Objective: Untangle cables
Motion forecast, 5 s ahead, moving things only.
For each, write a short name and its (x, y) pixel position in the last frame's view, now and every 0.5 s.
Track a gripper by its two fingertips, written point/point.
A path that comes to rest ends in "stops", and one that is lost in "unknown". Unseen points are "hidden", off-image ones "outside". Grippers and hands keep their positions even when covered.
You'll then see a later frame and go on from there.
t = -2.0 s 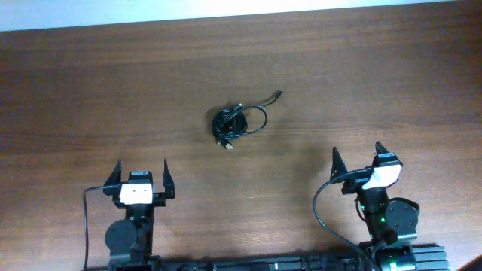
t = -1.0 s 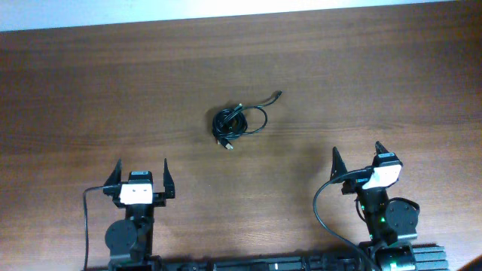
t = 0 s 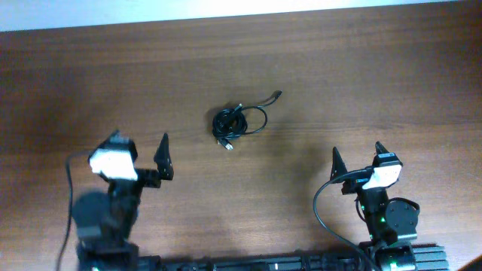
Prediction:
short black cable: (246, 119) (244, 122) (243, 125) (241, 111) (240, 115) (238, 116) (235, 135) (242, 141) (244, 140) (219, 117) (225, 122)
thin black gold-plug cable: (230, 125) (229, 127) (228, 129) (221, 110) (220, 113) (223, 122) (229, 129) (236, 132) (237, 131) (205, 117) (212, 126)
thick black cable: (229, 126) (228, 128) (226, 131) (219, 111) (219, 115) (221, 123) (228, 130) (234, 132) (236, 132) (204, 120) (212, 129)
robot's left gripper: (120, 132)/(165, 135) (191, 100)/(222, 102) (214, 125)/(225, 126) (207, 104)/(207, 104) (208, 104)/(208, 104) (211, 115)/(211, 115) (220, 117)/(220, 117) (223, 117)/(223, 117) (241, 119)/(241, 119) (202, 103)/(202, 103) (203, 116)/(203, 116)
robot's right gripper: (336, 148)/(375, 143) (336, 148)/(375, 143) (336, 148)/(375, 143) (324, 153)/(358, 141) (306, 157)/(327, 150) (267, 118)/(270, 113) (247, 129)/(259, 123) (246, 130)/(247, 130) (243, 127)/(243, 127) (260, 110)/(273, 113) (224, 135)/(235, 144)

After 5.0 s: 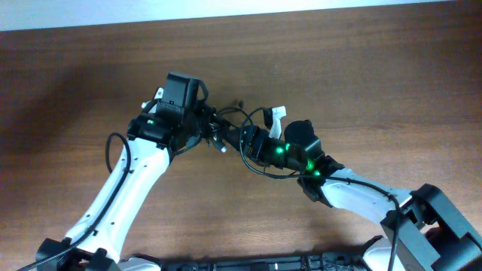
short black cable: (225, 122) (235, 118) (227, 117) (265, 127) (274, 129) (270, 127) (283, 120) (299, 129) (277, 120) (264, 113) (260, 113)
thin black gold-plug cable: (212, 126) (224, 133) (210, 130) (256, 142) (268, 145) (264, 145) (220, 136) (185, 137) (189, 137) (199, 140) (200, 140)
thick black cable: (212, 129) (225, 135) (220, 128) (267, 140) (277, 143) (272, 141) (247, 130) (228, 128) (223, 125) stops
robot's left gripper: (203, 116)/(203, 116) (215, 118)/(215, 118) (167, 105)/(167, 105) (144, 109)/(160, 92) (170, 123)/(198, 102) (215, 144)/(240, 125) (195, 140)/(195, 140) (101, 146)/(101, 146) (148, 137)/(170, 110) (183, 133)/(198, 121) (191, 129)/(191, 129)
robot's right gripper: (224, 135)/(235, 144) (233, 134)/(233, 135) (280, 140)/(280, 140) (331, 114)/(340, 124) (263, 133)/(287, 123) (272, 127)/(272, 127) (314, 106)/(314, 106) (375, 114)/(375, 114) (293, 121)/(323, 124) (281, 125)/(310, 128) (258, 130)/(286, 127)

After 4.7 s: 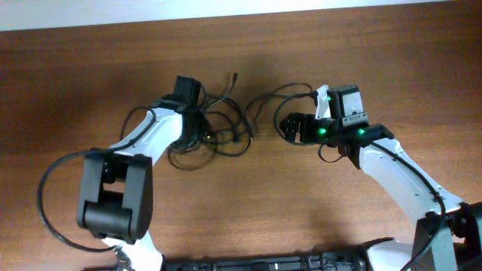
short black cable: (264, 111) (257, 114) (273, 110) (303, 103) (322, 98) (304, 106) (309, 106) (334, 104) (346, 106) (303, 127) (268, 144)
thin black gold-plug cable: (202, 142) (199, 138) (205, 138) (217, 139) (227, 140) (224, 142) (223, 145) (191, 157) (165, 166) stops
thick black cable: (225, 124) (223, 120) (234, 122) (255, 126) (270, 130) (267, 134) (260, 135) (222, 128) (192, 122) (195, 123) (197, 124)
robot's left gripper: (198, 135)/(198, 135) (187, 113)/(187, 113) (196, 117)/(196, 117) (171, 127)/(175, 124) (157, 130)/(178, 111) (214, 98)/(247, 96) (276, 115)/(281, 114) (186, 88)/(186, 88) (147, 109)/(147, 109) (163, 114)/(176, 105) (164, 119)/(189, 100)
robot's right gripper: (281, 125)/(310, 128) (240, 138)/(268, 131) (235, 117)/(254, 122) (299, 104)/(300, 104) (307, 96)/(307, 96) (292, 109)/(292, 109) (295, 116)/(295, 116) (297, 117)/(298, 116) (378, 89)/(379, 90) (310, 127)/(311, 127) (281, 124)/(287, 122)

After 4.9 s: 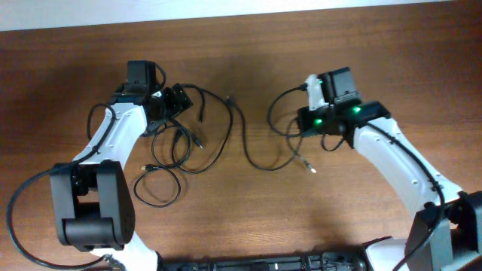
short black cable: (270, 143) (263, 149) (260, 155) (294, 154) (295, 135) (297, 139) (300, 142) (308, 147) (310, 148) (316, 145) (354, 122)
robot's right gripper: (296, 121)/(300, 120) (248, 153)/(276, 137) (282, 147)/(282, 147) (281, 148)/(302, 133) (247, 161)/(267, 142) (236, 138)/(236, 137) (261, 103)/(261, 103) (314, 99)/(314, 99) (301, 122)/(328, 122) (313, 135)/(313, 135) (332, 85)/(332, 85)

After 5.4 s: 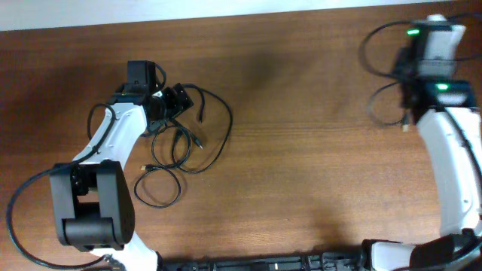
short black cable: (403, 94) (438, 54) (446, 49) (445, 49) (435, 43) (426, 36) stops
robot's left gripper: (164, 119)/(190, 100) (164, 119)/(190, 100) (164, 119)/(190, 100) (164, 119)/(190, 100) (164, 119)/(190, 100) (164, 119)/(190, 100) (164, 116)/(189, 96) (117, 145)/(139, 116) (120, 145)/(144, 118) (141, 146)/(170, 142) (150, 146)/(166, 143)
robot's right gripper: (428, 59)/(429, 59) (480, 18)/(480, 18) (430, 43)/(457, 58) (422, 50)/(439, 60) (408, 54)/(409, 54) (413, 20)/(445, 34) (268, 93)/(296, 91) (218, 133)/(240, 130) (220, 152)/(220, 152) (227, 147)/(227, 147) (228, 147)/(228, 147)

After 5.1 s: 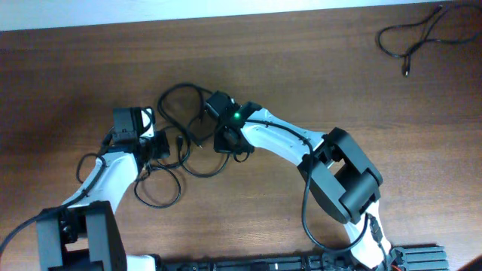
thin black gold-plug cable: (163, 166) (159, 164) (163, 139) (168, 125) (172, 115) (179, 110) (180, 109) (191, 114) (194, 129) (194, 129) (195, 135)
thick black cable: (195, 126) (233, 114) (277, 116) (282, 122) (276, 128) (273, 130) (273, 129) (273, 133) (274, 135) (274, 135) (275, 129)
robot's left gripper: (151, 145)/(165, 142) (153, 152)/(153, 152) (128, 152)/(128, 152) (169, 100)/(169, 100) (171, 95)/(171, 95) (157, 100)/(157, 100) (121, 112)/(121, 112) (166, 116)/(166, 116) (163, 153)/(163, 153) (163, 157)/(163, 157) (164, 158)/(164, 158)
robot's right gripper: (229, 148)/(229, 148) (287, 134)/(287, 134) (396, 100)/(396, 101) (319, 96)/(338, 100) (232, 121)/(250, 118) (189, 126)/(207, 123) (270, 103)/(270, 103) (253, 106)/(265, 100) (195, 152)/(205, 133) (203, 150)/(208, 126) (203, 132)/(203, 132)

